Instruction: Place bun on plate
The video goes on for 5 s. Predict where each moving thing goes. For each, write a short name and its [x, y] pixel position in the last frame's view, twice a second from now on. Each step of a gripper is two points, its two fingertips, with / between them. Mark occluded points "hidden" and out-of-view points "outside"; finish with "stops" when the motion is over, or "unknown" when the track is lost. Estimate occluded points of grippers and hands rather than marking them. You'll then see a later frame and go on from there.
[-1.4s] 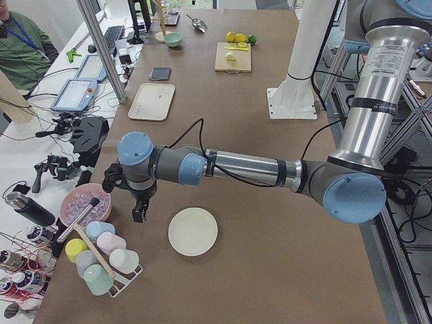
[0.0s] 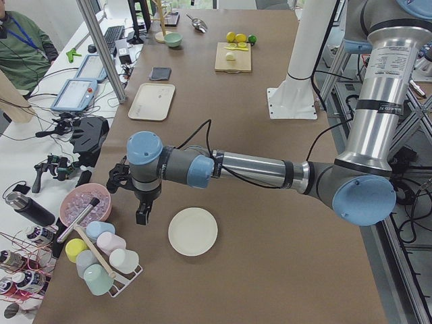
robot's left gripper: [145, 221]/[153, 198] [148, 223]/[156, 199] [156, 235]/[162, 211] [159, 247]/[165, 222] [164, 258]/[170, 233] [170, 267]/[175, 241] [178, 266]/[183, 241] [183, 264]/[188, 242] [186, 260]/[192, 240] [189, 262]/[194, 242] [192, 261]/[197, 244]
robot's right gripper: [192, 7]/[192, 1] [191, 8]/[191, 2] [190, 9]/[189, 3] [188, 11]/[188, 5] [188, 12]/[188, 6] [188, 13]/[188, 6] [188, 12]/[187, 5] [188, 11]/[187, 4] [188, 12]/[187, 5] [187, 15]/[186, 7] [186, 16]/[184, 9]

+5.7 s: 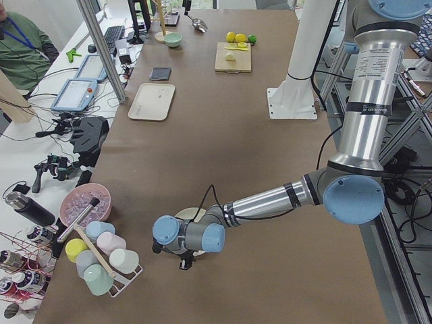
round cream plate: [193, 232] [189, 225] [184, 216] [177, 186] [172, 157] [180, 133] [187, 110] [194, 95] [203, 96] [212, 96] [213, 98]
robot's left gripper: [194, 262]/[197, 250] [193, 261]/[193, 259] [176, 240]/[177, 238] [160, 210]/[160, 209] [160, 171]/[160, 170] [175, 132]/[175, 131] [183, 117]/[183, 116] [199, 106]/[199, 106] [210, 107]/[210, 107] [211, 109]/[212, 108] [210, 111]/[212, 104]
robot's right gripper: [185, 17]/[183, 9] [184, 17]/[182, 9] [185, 20]/[183, 12] [185, 21]/[183, 13] [185, 21]/[183, 13] [186, 23]/[184, 15] [187, 25]/[185, 17] stops

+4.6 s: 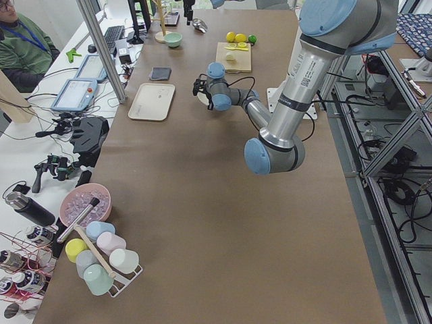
robot's left gripper: [212, 109]/[212, 108] [210, 111]/[212, 104] [199, 112]/[203, 98] [186, 117]/[192, 103] [180, 119]/[186, 106] [181, 120]/[187, 107] [181, 123]/[187, 110] [180, 124]/[185, 111] [179, 126]/[185, 113] [179, 130]/[185, 117] [180, 132]/[185, 119]
robot's right gripper: [188, 27]/[185, 19] [188, 27]/[185, 19] [191, 32]/[188, 25] [198, 38]/[195, 32] [209, 43]/[205, 37] [215, 46]/[211, 40] [219, 53]/[216, 47] [223, 62]/[221, 56] [227, 59]/[225, 54] [230, 61]/[229, 54] [230, 62]/[229, 59]

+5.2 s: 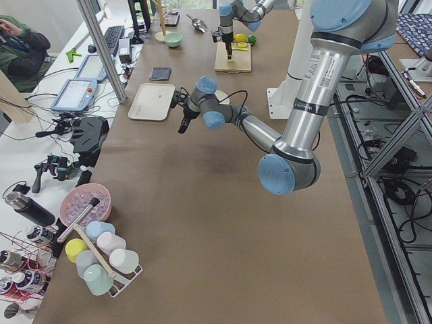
small pale bun: [230, 56] [219, 56] [209, 56] hidden hidden hidden hidden hidden hidden [208, 99] [208, 99]
robot's left gripper: [180, 133]/[185, 120] [180, 133]/[186, 120] [180, 133]/[185, 120] [180, 133]/[185, 120] [180, 134]/[185, 120] [180, 134]/[185, 121] [180, 134]/[185, 121] [178, 132]/[183, 119] [171, 127]/[177, 113] [151, 133]/[160, 119] [129, 164]/[139, 146]
robot's right gripper: [228, 60]/[228, 59] [218, 56]/[218, 56] [207, 60]/[207, 60] [204, 72]/[204, 72] [205, 85]/[204, 84] [208, 93]/[207, 92] [213, 97]/[209, 93] [214, 96]/[209, 90] [206, 89]/[201, 83] [189, 69]/[186, 63] [180, 45]/[180, 41]

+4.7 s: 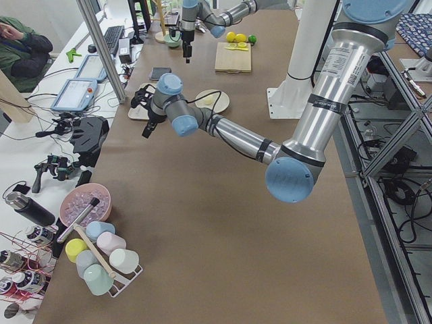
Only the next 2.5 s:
robot's left gripper: [141, 143]/[151, 128] [125, 176]/[132, 157] [123, 203]/[126, 180] [120, 212]/[121, 190] [121, 209]/[120, 185] [122, 208]/[121, 183]
robot's right gripper: [185, 59]/[183, 55] [179, 38]/[180, 33] [179, 23]/[182, 18] [183, 16]/[186, 11] [185, 14]/[186, 8] [186, 12]/[187, 6]

